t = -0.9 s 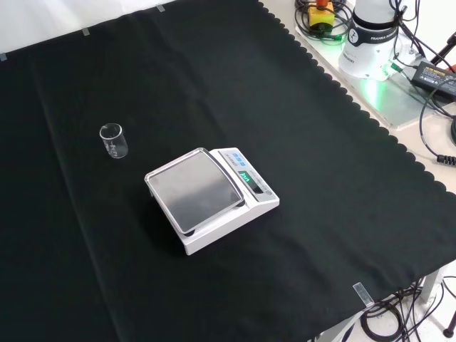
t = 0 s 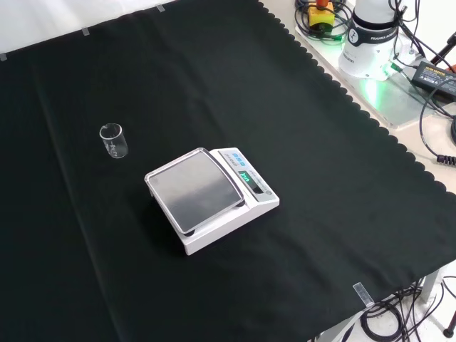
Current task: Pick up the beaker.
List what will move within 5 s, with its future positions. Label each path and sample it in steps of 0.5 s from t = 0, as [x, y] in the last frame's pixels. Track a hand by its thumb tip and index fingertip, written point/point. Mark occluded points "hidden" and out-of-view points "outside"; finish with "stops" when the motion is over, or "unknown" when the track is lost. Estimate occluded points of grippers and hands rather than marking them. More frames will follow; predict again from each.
white five-fingered robot hand: outside outside outside outside [150, 41]/[79, 26] [138, 86]/[68, 78] [135, 112]/[68, 107] [130, 130]/[67, 126] [127, 138]/[68, 132] [124, 141]/[70, 134] [121, 146]/[68, 138]

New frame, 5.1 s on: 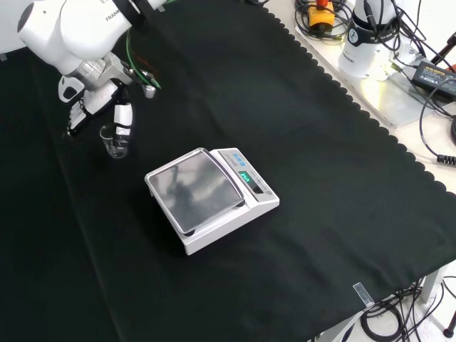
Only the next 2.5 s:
clear glass beaker: [114, 140] [114, 140] [115, 140] [113, 137] [107, 131] [97, 116]
white five-fingered robot hand: [120, 147]/[67, 139] [123, 149]/[79, 141] [128, 147]/[94, 142] [128, 144]/[97, 139] [122, 138]/[90, 131] [114, 124]/[78, 116]

